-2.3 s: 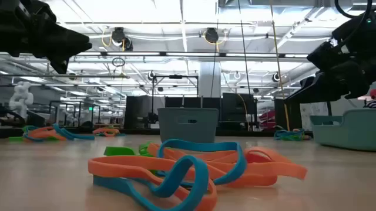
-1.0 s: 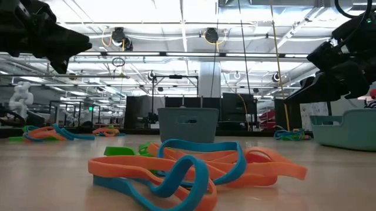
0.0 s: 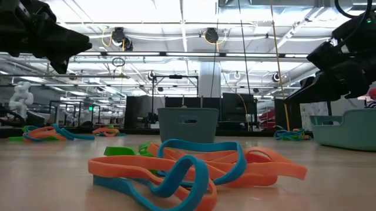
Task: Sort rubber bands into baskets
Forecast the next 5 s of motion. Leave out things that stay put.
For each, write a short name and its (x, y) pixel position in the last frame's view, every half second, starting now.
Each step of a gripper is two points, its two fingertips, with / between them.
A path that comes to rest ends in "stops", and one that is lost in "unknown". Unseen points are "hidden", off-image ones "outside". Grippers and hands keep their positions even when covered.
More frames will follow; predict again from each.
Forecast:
robot's left gripper: (92, 46)/(89, 39) (92, 46)/(89, 39) (92, 46)/(89, 39) (89, 12)/(86, 3) outside (131, 11)/(134, 6) (103, 60)/(105, 56) (112, 64)/(114, 62) (117, 62)/(119, 59) (120, 60)/(122, 57) (121, 59)/(123, 56)
robot's right gripper: (287, 102)/(284, 103) (274, 71)/(274, 79) (253, 28)/(255, 35) outside/(229, 6) (202, 4)/(205, 10) (240, 50)/(242, 52) (208, 44)/(211, 49) (245, 85)/(249, 87) (274, 111)/(280, 110) (282, 132)/(290, 132) (278, 136)/(287, 136)

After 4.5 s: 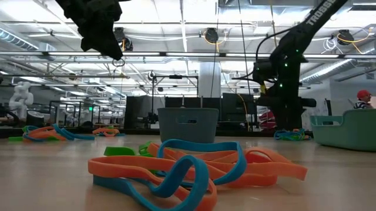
blue rubber band: (286, 132) (285, 131) (284, 130) (281, 124) (245, 86) (217, 56) hidden hidden hidden hidden hidden
robot's left gripper: (120, 60)/(122, 57) (121, 59)/(123, 56) (121, 59)/(123, 56) (121, 59)/(124, 56) (134, 47)/(136, 44) (139, 39)/(139, 34) (140, 40)/(139, 34) (139, 38)/(137, 31) (139, 40)/(139, 32) (127, 46)/(126, 37) (113, 56)/(108, 47)
robot's right gripper: (282, 132)/(290, 132) (278, 136)/(287, 136) (280, 138)/(281, 138) (269, 110)/(269, 110) (236, 66)/(236, 66) (204, 40)/(204, 40) (177, 67)/(177, 67) (182, 84)/(186, 88) (181, 61)/(185, 75) (192, 27)/(190, 48) (174, 26)/(169, 53)

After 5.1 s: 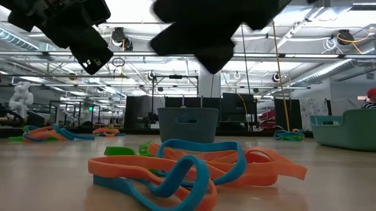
blue rubber band: (156, 185) (156, 185) (156, 185) (156, 185) (150, 184) (142, 184) (127, 156) (111, 123) (137, 96) (92, 123) (70, 165)
orange rubber band: (152, 181) (152, 181) (152, 181) (152, 181) (147, 180) (140, 178) (132, 140) (125, 93) (192, 187) (190, 190) (190, 190)
robot's right gripper: (156, 36)/(153, 61) (148, 130)/(144, 133) (212, 126)/(178, 138) (223, 151)/(189, 151) (201, 137)/(172, 140) (169, 195)/(153, 182) (146, 170)/(144, 170) (118, 47)/(119, 48) (137, 20)/(140, 35) (120, 46)/(120, 48) outside/(126, 35)

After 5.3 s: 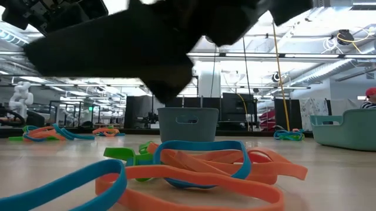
blue rubber band: (56, 190) (56, 190) (73, 196) (62, 149) (159, 63) (184, 83) hidden hidden hidden hidden hidden
robot's left gripper: (113, 59)/(107, 52) (110, 59)/(104, 51) (110, 59)/(104, 51) (109, 60)/(104, 51) (108, 58)/(102, 49) (107, 63)/(103, 54) (83, 102)/(86, 97) (70, 98)/(73, 95) (77, 104)/(78, 102) (80, 129)/(81, 129) (82, 144)/(82, 144)
robot's right gripper: outside/(35, 76) outside outside (51, 124)/(51, 125) (158, 64)/(158, 64) (183, 85)/(183, 85) (188, 98)/(188, 98) (184, 97)/(185, 99) (159, 60)/(162, 67) (154, 47)/(158, 56) (161, 52)/(165, 61)

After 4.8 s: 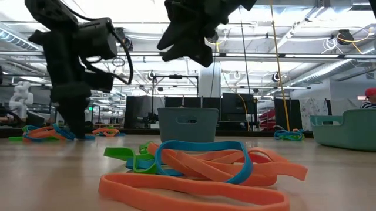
blue rubber band: (78, 135) (79, 135) (80, 135) (80, 135) (80, 135) (80, 135) (105, 96) (125, 65) (135, 54) (148, 57) (163, 63)
robot's left gripper: (83, 140)/(83, 141) (84, 140)/(85, 140) (99, 106)/(99, 106) (81, 128)/(83, 127) (86, 140)/(89, 140) (87, 141)/(87, 141) (117, 90)/(117, 90) (140, 56)/(140, 56) (147, 46)/(147, 46) (150, 50)/(150, 50) (150, 53)/(150, 48)
robot's right gripper: (161, 51)/(165, 61) (162, 52)/(166, 62) (164, 55)/(168, 64) (157, 48)/(161, 57) (157, 46)/(161, 56) (157, 45)/(161, 56) (155, 42)/(159, 52) (143, 38)/(149, 47) (143, 39)/(152, 52) (144, 41)/(151, 52) (153, 53)/(153, 53)

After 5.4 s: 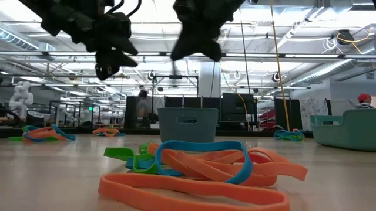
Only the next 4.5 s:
robot's left gripper: (134, 68)/(134, 57) (98, 90)/(99, 81) (96, 89)/(96, 79) (61, 69)/(58, 52) outside outside outside outside outside (51, 51)/(51, 51)
robot's right gripper: (175, 61)/(175, 61) (182, 79)/(182, 79) (185, 94)/(187, 96) (178, 79)/(183, 88) (163, 58)/(166, 69) (163, 58)/(165, 69) (163, 58)/(165, 69) (163, 59)/(165, 69) (162, 60)/(165, 70) (135, 28)/(138, 41)

